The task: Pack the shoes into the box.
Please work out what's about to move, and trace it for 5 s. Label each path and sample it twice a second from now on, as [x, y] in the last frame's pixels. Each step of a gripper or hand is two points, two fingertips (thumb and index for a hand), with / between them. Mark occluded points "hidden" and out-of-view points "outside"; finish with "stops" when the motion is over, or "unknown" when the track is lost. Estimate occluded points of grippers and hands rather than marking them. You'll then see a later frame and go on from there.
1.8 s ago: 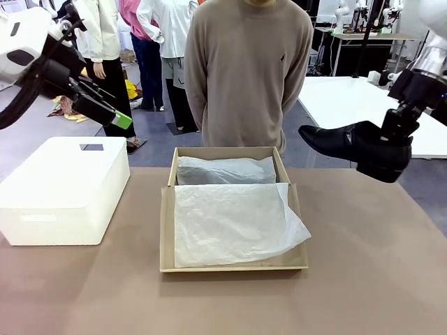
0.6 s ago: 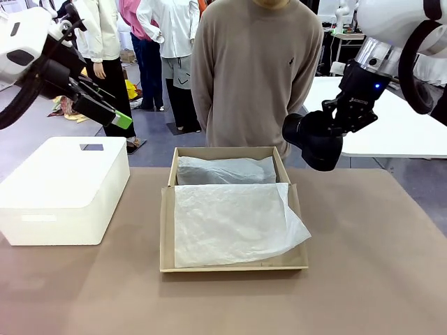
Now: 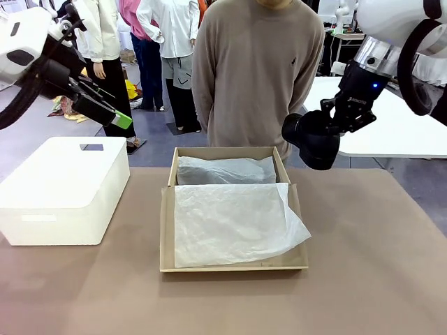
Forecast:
black leather shoe: [314, 137] [291, 135] [269, 137] [264, 139] [263, 141] [257, 145] [242, 148] [230, 147] [225, 148] [222, 154] [220, 160]
robot's right gripper: [329, 144]/[328, 144] [304, 142]/[303, 141] [277, 144]/[275, 143] [266, 149]/[265, 148] [268, 149]/[266, 148] [260, 153]/[259, 152] [231, 155]/[230, 154] [213, 152]/[213, 151] [210, 153]/[210, 152] [206, 159]/[206, 158] [202, 164]/[202, 162]

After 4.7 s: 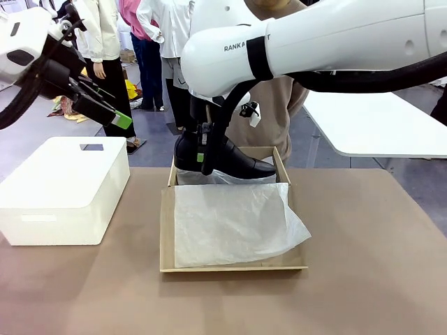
black leather shoe: [220, 158] [221, 161] [224, 165] [225, 169] [225, 173] [226, 176] [222, 187] [220, 191] stops
white tissue paper sheet: [235, 223] [235, 223] [235, 223] [235, 223] [235, 223] [233, 220] [220, 204] [214, 198] stops
robot's right gripper: [203, 161]/[203, 160] [203, 165]/[203, 163] [205, 167]/[206, 166] [208, 174]/[208, 173] [207, 178]/[207, 177] [210, 178]/[210, 174] [209, 170]/[211, 157] [211, 163]/[214, 145] [211, 165]/[214, 147] [232, 158]/[228, 139] [305, 146]/[278, 135]

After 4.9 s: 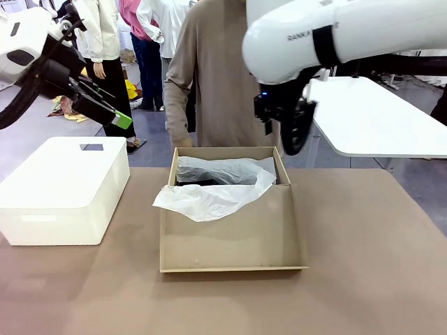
black leather shoe: [220, 191] [220, 191] [221, 185] [226, 174] [228, 177] [228, 186] [228, 186] [228, 186] hidden hidden hidden
white tissue paper sheet: [214, 198] [214, 198] [214, 197] [215, 201] [217, 204] [217, 204] [219, 201] [226, 181] [231, 155] [229, 165] [229, 174]
hand on the left: [193, 151]/[187, 161] [206, 165]/[199, 178] [212, 169]/[207, 179] [219, 167]/[214, 172] [222, 174]/[215, 182] [218, 187]/[208, 200] [211, 191]/[194, 211] [212, 172]/[204, 177] [215, 127]/[218, 134] [214, 141]/[213, 151] [221, 148]/[212, 160]
hand on the right: outside outside outside outside outside outside outside [274, 147]/[280, 149] [255, 119]/[269, 106] [245, 138]/[247, 152] [235, 139]/[246, 161]
robot's right gripper: [292, 149]/[269, 135] [325, 141]/[290, 137] [323, 143]/[289, 138] [323, 142]/[287, 141] [347, 130]/[317, 139] [341, 135]/[323, 146] [340, 136]/[323, 147] [335, 140]/[325, 154] [338, 155]/[344, 168] [337, 162]/[341, 166] [340, 163]/[340, 163]

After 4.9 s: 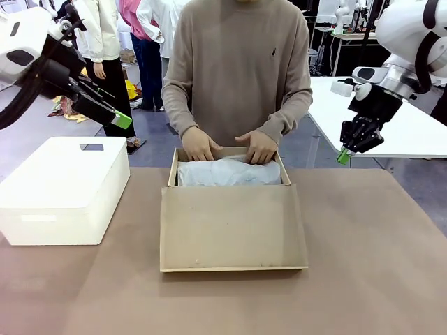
hand on the left: [221, 149]/[212, 162] [218, 145]/[211, 153] [216, 129]/[212, 143] [206, 149]/[202, 159] [202, 157]/[197, 166] outside outside outside outside outside outside
hand on the right: [235, 139]/[247, 162] [234, 142]/[243, 156] [242, 117]/[247, 141] [280, 159]/[284, 172] [286, 171]/[290, 180] outside outside outside outside outside outside
robot's right gripper: [340, 163]/[340, 163] [339, 163]/[340, 163] [338, 166]/[338, 166] [328, 179]/[328, 179] [318, 193]/[318, 193] [317, 196]/[317, 196] [316, 197]/[316, 197] [310, 210]/[310, 210] [307, 222]/[307, 222] [301, 228]/[301, 228] [296, 230]/[296, 230]

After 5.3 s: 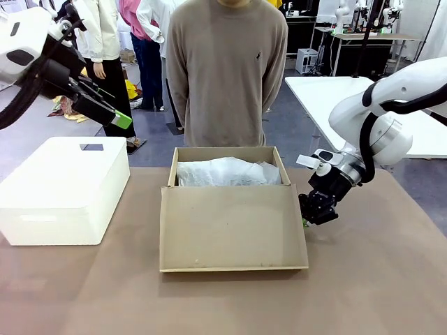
cardboard shoebox with hinged lid: [232, 212] [233, 209] [232, 195] [231, 180] [231, 165] [230, 164] [229, 182] stops
robot's right gripper: [296, 232]/[296, 232] [297, 228]/[297, 228] [298, 211]/[298, 211] [301, 190]/[301, 190] [297, 164]/[297, 164] [290, 144]/[290, 144] [289, 140]/[289, 140] [289, 140]/[289, 141] [289, 140]/[289, 141] [293, 137]/[293, 137] [306, 138]/[306, 139]

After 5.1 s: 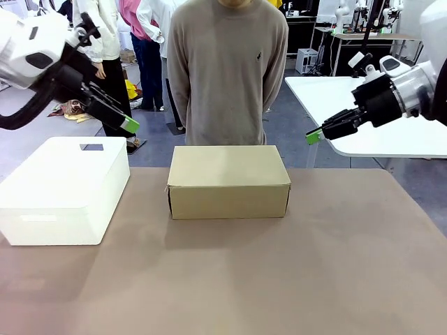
robot's left gripper: [134, 129]/[119, 108] [145, 130]/[128, 112] [162, 121]/[152, 112] [179, 117]/[179, 116] [183, 117]/[183, 117] [183, 117]/[183, 117] [207, 118]/[207, 118] [216, 128]/[216, 128] [218, 136]/[218, 136] [222, 137]/[222, 137] [225, 143]/[225, 143]
robot's right gripper: [307, 138]/[306, 141] [318, 137]/[313, 145] [328, 142]/[318, 155] [327, 146]/[316, 161] [328, 143]/[316, 159] [329, 142]/[317, 157] [347, 134]/[329, 145] [355, 129]/[336, 141] [357, 121]/[337, 132] stops

